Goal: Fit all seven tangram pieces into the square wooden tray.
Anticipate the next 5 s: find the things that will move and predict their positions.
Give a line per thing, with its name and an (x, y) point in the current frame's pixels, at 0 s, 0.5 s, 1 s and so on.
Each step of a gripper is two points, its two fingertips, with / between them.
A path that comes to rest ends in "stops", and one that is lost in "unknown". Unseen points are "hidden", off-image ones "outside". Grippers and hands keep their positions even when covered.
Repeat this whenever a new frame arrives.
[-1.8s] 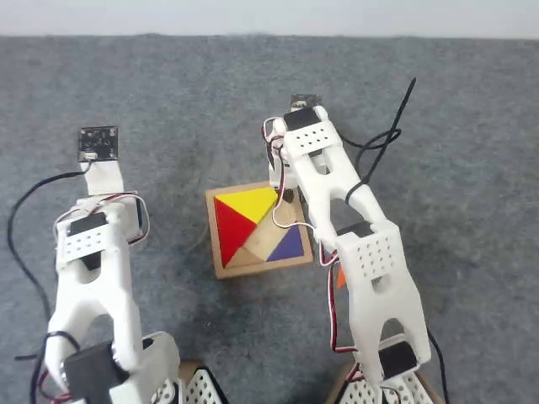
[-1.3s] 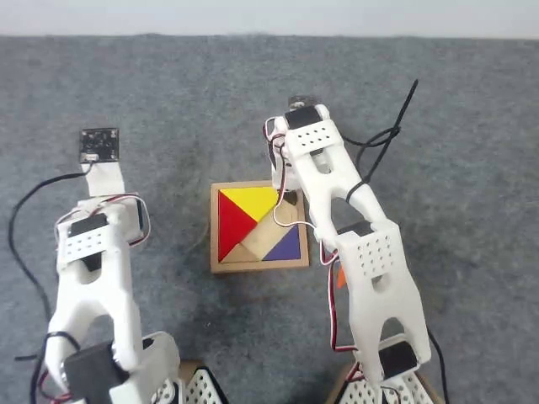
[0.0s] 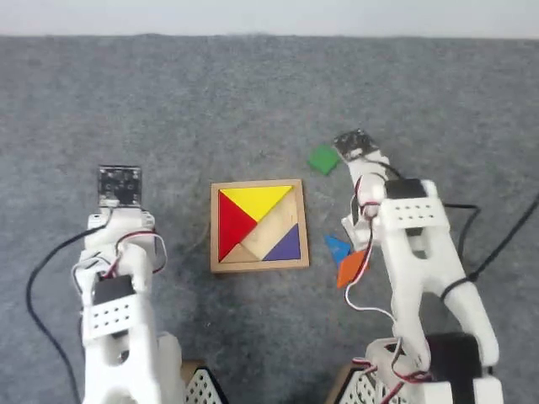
green square: (324, 159) (324, 159) (324, 159) hidden hidden hidden hidden (328, 194) (294, 219) (266, 239) (263, 240)
left gripper: (112, 237)/(137, 237) (120, 216)/(150, 221) (125, 202)/(156, 211) stops
right gripper: (356, 238)/(375, 229) (336, 214)/(356, 201) (321, 185)/(341, 169) (313, 174)/(336, 154) (316, 179)/(333, 150) (315, 181)/(332, 155) (318, 189)/(337, 169) (318, 204)/(338, 185) (284, 228)/(304, 209) (256, 248)/(277, 229) (254, 248)/(275, 229)

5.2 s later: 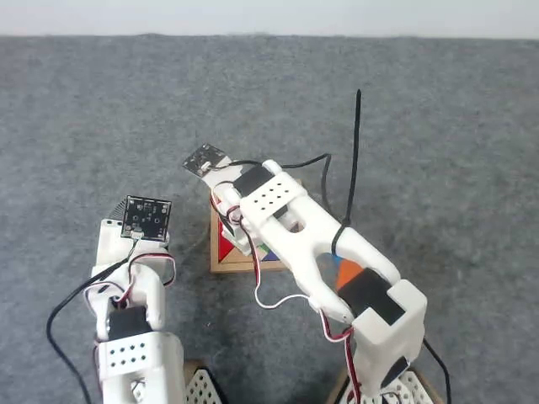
small blue triangle: (338, 248) (338, 248) (338, 248) hidden hidden hidden hidden hidden (269, 237) hidden hidden
left gripper: (125, 202)/(156, 211) (125, 202)/(156, 211) (125, 202)/(156, 211) (125, 202)/(156, 211) (125, 202)/(156, 211) (125, 202)/(156, 211) (125, 202)/(156, 211) (124, 203)/(156, 212) (124, 205)/(155, 214) (105, 213)/(137, 215) (88, 219)/(120, 215)
right gripper: (253, 248)/(274, 229) (262, 234)/(280, 217) (260, 235)/(277, 219) (284, 237)/(301, 221) (317, 266)/(337, 249) (326, 261)/(345, 245) (331, 254)/(347, 240) (311, 249)/(323, 233) (278, 245)/(283, 227) (268, 241)/(272, 222) (271, 238)/(274, 220)

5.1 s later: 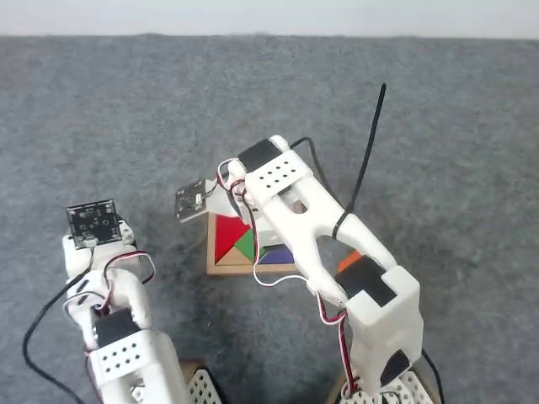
small blue triangle: hidden hidden hidden hidden (280, 231) (280, 230) (279, 230) (275, 232) (273, 231) (270, 230) (269, 229)
right gripper: (271, 237)/(275, 220) (272, 238)/(278, 221) (272, 238)/(281, 221) (271, 236)/(284, 221) (271, 234)/(286, 222) (270, 232)/(287, 222) (269, 231)/(288, 223) (267, 229)/(285, 220) (264, 231)/(281, 220) (262, 233)/(276, 219) (272, 233)/(285, 217)

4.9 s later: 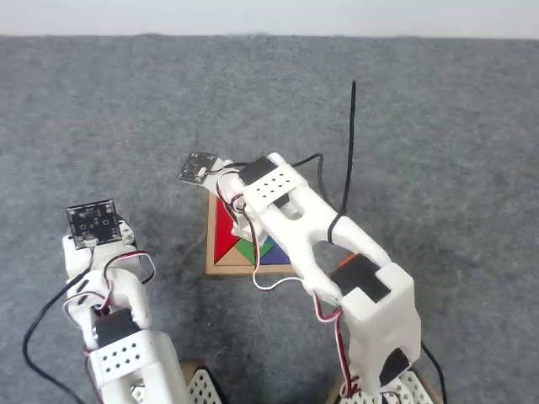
orange parallelogram: (354, 265) (354, 265) (354, 265) (361, 271) (364, 275) (359, 273) (362, 244) (360, 214) (344, 163) (296, 125) (266, 130)
left gripper: (85, 220)/(117, 215) (85, 220)/(117, 215) (85, 220)/(117, 215) (85, 220)/(117, 215) (85, 220)/(117, 215) (85, 220)/(117, 215) (85, 220)/(117, 215) (85, 220)/(117, 215) (85, 220)/(117, 215) (112, 200)/(144, 201) (206, 168)/(242, 171)
right gripper: (259, 234)/(272, 218) (320, 231)/(336, 214) (343, 244)/(368, 239) (345, 259)/(375, 262) (344, 262)/(375, 266) (345, 263)/(371, 268) (350, 234)/(375, 236) (355, 223)/(369, 204) (339, 173)/(355, 156) (280, 124)/(308, 116) (250, 131)/(277, 128)

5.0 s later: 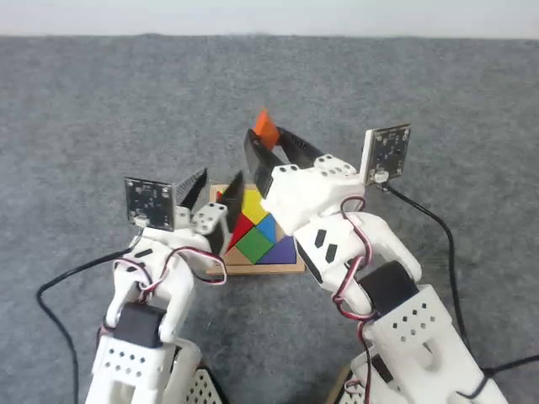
orange parallelogram: (266, 130) (279, 147) (283, 172) (278, 192) (273, 202) (270, 205) (261, 222) (259, 223) (264, 219) (276, 211) (286, 205)
left gripper: (206, 168)/(242, 171) (238, 184)/(270, 200) (240, 180)/(271, 200) (250, 196)/(277, 224) (248, 205)/(276, 237) (236, 206)/(269, 240) (233, 199)/(262, 234) (220, 191)/(254, 216) (194, 196)/(236, 212) (165, 211)/(204, 222) (152, 217)/(189, 224)
right gripper: (250, 131)/(277, 128) (263, 146)/(289, 143) (267, 172)/(293, 164) (262, 192)/(288, 178) (258, 202)/(284, 191) (254, 206)/(282, 203) (249, 221)/(275, 212) (249, 221)/(274, 211) (253, 218)/(278, 209) (264, 211)/(288, 203) (273, 205)/(298, 200)

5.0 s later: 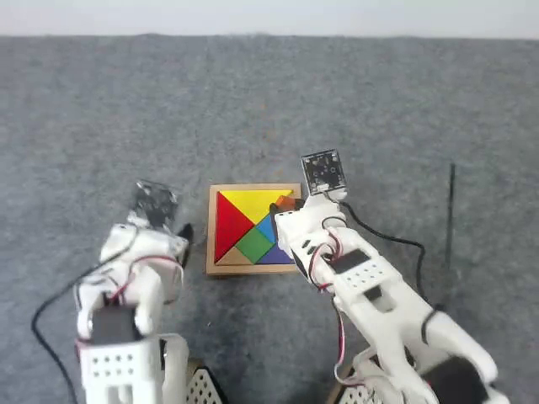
orange parallelogram: (286, 205) (286, 198) (256, 195) (221, 194) (198, 193) (193, 193) (193, 193) (189, 198) (184, 206) (179, 215) (172, 215)
left gripper: (152, 217)/(189, 224) (151, 215)/(187, 219) (152, 214)/(187, 218) (146, 211)/(181, 214) (137, 207)/(171, 208) (164, 190)/(191, 208) (171, 182)/(201, 192) (172, 191)/(203, 198) (164, 200)/(200, 206) (157, 210)/(196, 214) (159, 210)/(185, 217)
right gripper: (273, 205)/(298, 200) (273, 197)/(299, 192) (275, 211)/(294, 205) (293, 221)/(309, 215) (322, 221)/(338, 216) (331, 225)/(347, 220) (326, 227)/(342, 222) stops

